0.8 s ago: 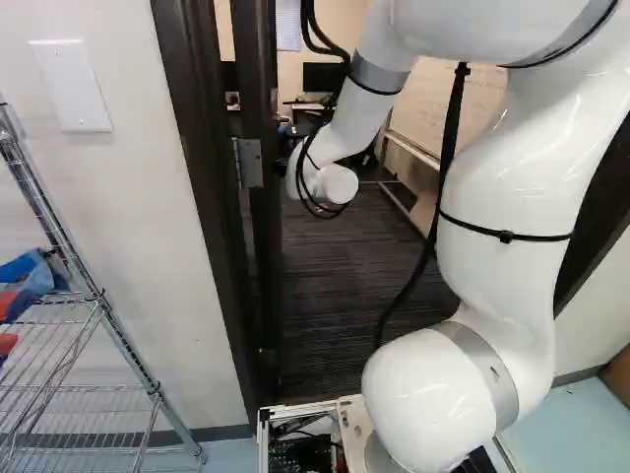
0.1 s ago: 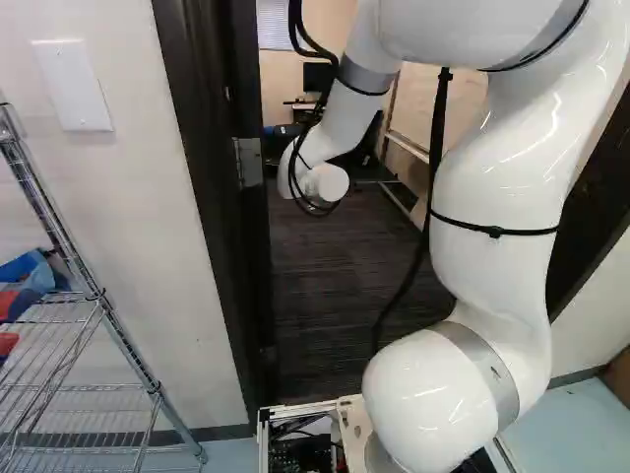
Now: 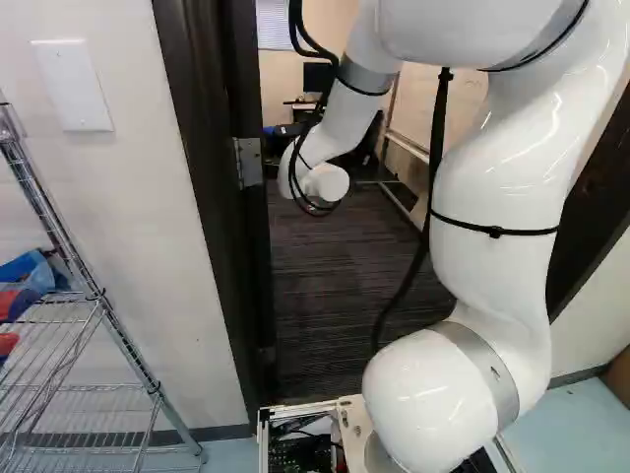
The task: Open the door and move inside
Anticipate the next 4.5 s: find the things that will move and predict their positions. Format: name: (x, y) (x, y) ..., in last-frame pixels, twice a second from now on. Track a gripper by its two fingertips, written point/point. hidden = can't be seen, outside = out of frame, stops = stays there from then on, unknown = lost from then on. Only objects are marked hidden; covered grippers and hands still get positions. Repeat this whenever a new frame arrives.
robot's right gripper: (268, 161)/(304, 157) (274, 161)/(309, 157) (288, 160)/(323, 158) (302, 160)/(337, 158) (316, 160)/(352, 160) (317, 161)/(353, 160) (318, 167)/(355, 166) (320, 178)/(359, 177) (323, 196)/(364, 194) (325, 209)/(367, 207)

